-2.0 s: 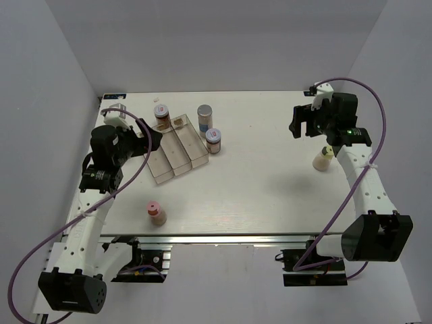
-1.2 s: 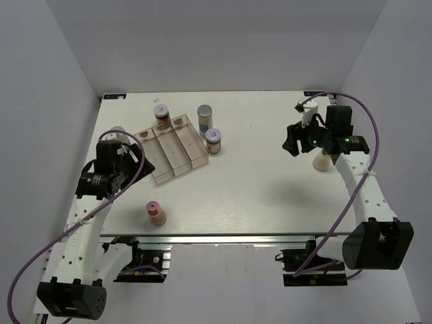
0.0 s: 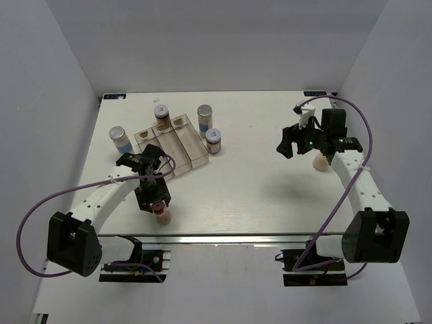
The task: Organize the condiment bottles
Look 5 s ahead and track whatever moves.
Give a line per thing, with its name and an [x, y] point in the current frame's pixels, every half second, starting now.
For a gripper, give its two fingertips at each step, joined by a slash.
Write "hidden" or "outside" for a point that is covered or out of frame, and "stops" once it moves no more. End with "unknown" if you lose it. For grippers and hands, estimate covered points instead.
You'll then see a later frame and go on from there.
pink-capped spice bottle: [161, 213] [167, 190] [180, 134] [181, 118] [181, 116] [182, 125] [182, 130] stops
robot's left gripper: [152, 211]/[167, 206] [159, 187]/[172, 182] [172, 127]/[185, 124] [172, 113]/[183, 108] [174, 114]/[184, 110] [174, 125]/[185, 121] [174, 129]/[184, 124] [171, 128]/[187, 119] [172, 95]/[172, 95] [147, 134]/[167, 128] [148, 141]/[167, 134]
robot's right gripper: [277, 149]/[294, 140] [278, 148]/[293, 140] [284, 145]/[284, 145] [283, 146]/[283, 146] [283, 144]/[283, 144] [283, 144]/[283, 144] [282, 145]/[282, 145] [282, 145]/[282, 145] [281, 140]/[293, 134] [315, 136]/[338, 137] [317, 147]/[338, 149]

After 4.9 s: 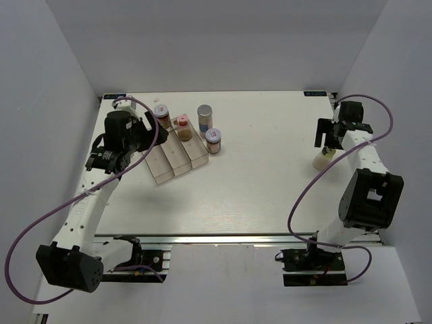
yellow-capped spice bottle: [323, 159] [323, 158] [292, 156] [228, 143] [200, 139] [194, 138] [194, 143] stops
silver-lidded shaker with blue label: hidden hidden hidden hidden hidden hidden hidden hidden [122, 142] [122, 142] [119, 131]
robot's left gripper: [147, 139]/[167, 132] [148, 143]/[168, 136] [148, 144]/[167, 136] [145, 143]/[165, 135] [139, 145]/[159, 136] [139, 146]/[159, 137] [139, 150]/[160, 141] [126, 152]/[148, 142] [117, 149]/[137, 141] [112, 141]/[125, 134] [108, 134]/[122, 126]
robot's right gripper: [319, 146]/[341, 148] [321, 151]/[334, 153] [296, 150]/[304, 145] [227, 149]/[229, 139] [188, 141]/[192, 132] [192, 136]/[198, 127] [189, 147]/[197, 133] [194, 129]/[194, 129] [235, 123]/[245, 114] [242, 123]/[253, 115] [245, 126]/[255, 119]

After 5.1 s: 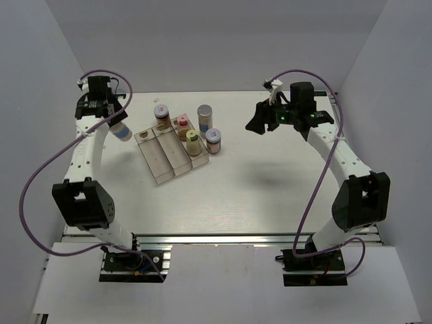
silver-lidded shaker with blue label: [119, 128] [154, 125] [163, 123] [163, 126] [166, 130] stops
silver-lidded shaker with blue label: [205, 121] [205, 121] [205, 121] [205, 121] [205, 121] [205, 121] [205, 121] [205, 121] [206, 98] [192, 105] [181, 127]
robot's left gripper: [105, 126]/[119, 118] [144, 116]/[158, 110] [152, 118]/[166, 114] [153, 122]/[167, 120] [155, 121]/[175, 119] [135, 111]/[158, 104] [132, 133]/[155, 125] [129, 139]/[152, 130] [127, 142]/[151, 132] [127, 142]/[150, 132] [121, 141]/[144, 131]
robot's right gripper: [246, 127]/[254, 121] [249, 126]/[249, 126] [250, 126]/[250, 126] [248, 128]/[253, 125] [239, 133]/[249, 122] [204, 124]/[216, 114] [197, 116]/[210, 106] [197, 112]/[207, 105] [202, 88]/[213, 85] [191, 97]/[195, 89] [168, 132]/[173, 124]

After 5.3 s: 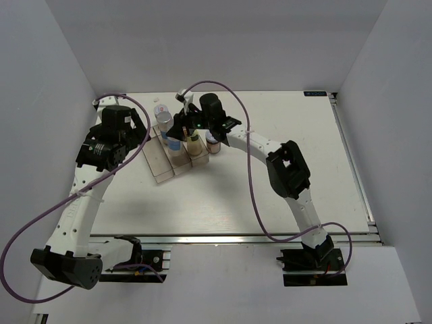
brown sauce jar with orange label: [163, 117] [163, 117] [163, 117] [163, 117] [163, 117] [163, 117] [163, 117] [162, 116] [153, 112] [151, 117] [152, 119]
robot's left gripper: [118, 144]/[142, 133] [118, 146]/[142, 135] [124, 141]/[147, 131] [130, 112]/[147, 102] [148, 110]/[164, 100] [153, 113]/[169, 104] [155, 121]/[171, 115] [153, 118]/[166, 113] [146, 115]/[158, 110] [138, 97]/[138, 97] [139, 120]/[157, 112]
robot's right gripper: [166, 134]/[173, 125] [166, 140]/[172, 130] [164, 140]/[172, 127] [209, 104]/[217, 91] [237, 138]/[246, 132] [238, 138]/[247, 132] [239, 138]/[249, 132] [239, 138]/[248, 132] [240, 140]/[247, 135] stops

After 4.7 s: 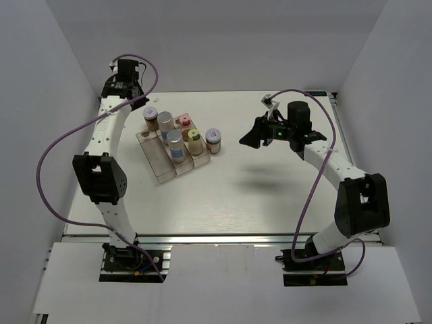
brown sauce jar with orange label: [152, 119] [152, 119] [152, 119] [149, 115] [146, 113] [144, 110] stops
robot's left gripper: [140, 105]/[140, 105] [140, 120]/[157, 112] [143, 118]/[159, 111] [151, 116]/[153, 116] [148, 115]/[153, 113] [131, 119]/[147, 110] [133, 110]/[150, 102] [133, 107]/[150, 100] stops

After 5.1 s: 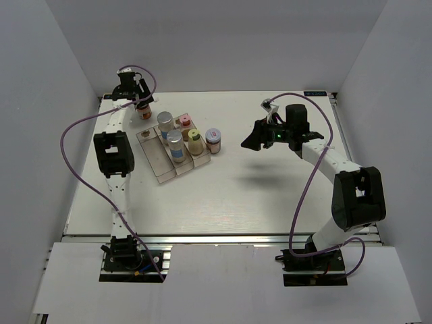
brown sauce jar with orange label: [143, 109] [143, 110] [143, 118] [144, 117] [139, 112] [140, 128] [147, 137] [149, 141] [150, 147] stops
robot's left gripper: [133, 106]/[149, 100] [134, 106]/[148, 101] [134, 115]/[148, 110] [134, 111]/[148, 107] [129, 106]/[144, 102] [130, 123]/[146, 118] [137, 132]/[152, 127] [139, 137]/[154, 132] [141, 143]/[156, 138] [139, 135]/[158, 129] [116, 134]/[139, 125]
robot's right gripper: [241, 144]/[249, 140] [242, 144]/[250, 140] [243, 146]/[250, 142] [244, 149]/[252, 145] [244, 149]/[252, 145] [244, 149]/[251, 145] [244, 149]/[251, 145] [244, 149]/[251, 145] [243, 146]/[250, 140] [236, 152]/[240, 138] [219, 151]/[225, 138]

